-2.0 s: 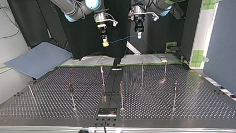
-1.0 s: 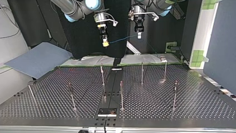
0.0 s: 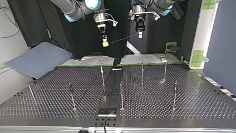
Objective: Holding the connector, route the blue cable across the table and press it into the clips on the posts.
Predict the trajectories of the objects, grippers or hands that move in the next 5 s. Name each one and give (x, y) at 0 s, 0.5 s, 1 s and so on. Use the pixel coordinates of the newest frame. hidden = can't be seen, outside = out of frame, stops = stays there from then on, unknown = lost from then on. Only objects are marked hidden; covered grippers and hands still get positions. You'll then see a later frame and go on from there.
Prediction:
blue cable with connector: (137, 35) (137, 35) (136, 35) (137, 36) (140, 41) (146, 47) (150, 52) (155, 57) (161, 65) (164, 73) (169, 77)
robot's left gripper: (140, 37) (140, 37) (140, 37) (142, 36) (145, 45) (156, 47) (166, 51) (173, 58) (183, 70) (187, 79) (195, 83)
robot's right gripper: (106, 44) (106, 44) (105, 43) (106, 41) (112, 49) (119, 55) (125, 59) (129, 66) (134, 70) (140, 77) (147, 84)

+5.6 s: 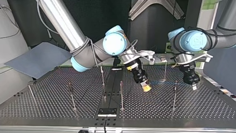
blue cable with connector: (170, 79) (170, 78) (170, 76) (168, 77) (167, 78) (166, 79) stops
robot's left gripper: (195, 89) (192, 88) (190, 85) (188, 90) (189, 96) (187, 95) (188, 86) (182, 77) (182, 74) (173, 81) (168, 90)
robot's right gripper: (147, 86) (148, 84) (149, 82) (145, 84) (139, 87) (139, 87) (138, 88) (136, 88) stops

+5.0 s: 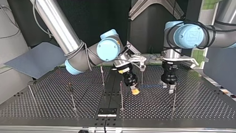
blue cable with connector: (164, 80) (164, 80) (164, 80) (165, 78) (165, 73) (164, 70) (163, 68) (163, 67) (162, 66) (162, 68) (161, 69)
robot's left gripper: (168, 90) (164, 94) (166, 93) (165, 86) (163, 76) (158, 69) (154, 67) (151, 65) (150, 65) (151, 66) (153, 72)
robot's right gripper: (136, 89) (136, 89) (136, 89) (136, 87) (137, 79) (133, 71) (133, 65) (129, 66) (128, 65) (126, 67) (124, 70)

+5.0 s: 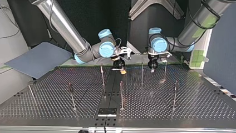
blue cable with connector: (161, 69) (160, 69) (159, 68) (158, 67) (157, 66) (156, 65) (155, 65) (155, 65) (155, 65) (155, 65) (155, 67)
robot's left gripper: (153, 72) (153, 76) (153, 72) (153, 64) (145, 59) (137, 61) (132, 67) (129, 73) (129, 72) (129, 71) (132, 73)
robot's right gripper: (124, 70) (119, 72) (118, 72) (119, 72) (118, 72) (116, 75) (115, 73) (115, 73) (115, 73) (115, 73) (112, 77)

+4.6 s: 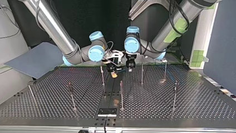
blue cable with connector: (155, 65) (155, 68) (152, 68) (149, 69) (149, 70) (149, 71) (149, 72) (148, 74) (147, 73) (146, 71) (144, 70)
robot's left gripper: (130, 71) (133, 74) (135, 78) (135, 83) (133, 84) (132, 87) (134, 93) (137, 97) (136, 90) (134, 82) (129, 77)
robot's right gripper: (115, 73) (111, 77) (105, 81) (98, 83) (103, 81) (103, 83) (99, 87) (93, 90) (93, 90) (92, 90) (87, 92)

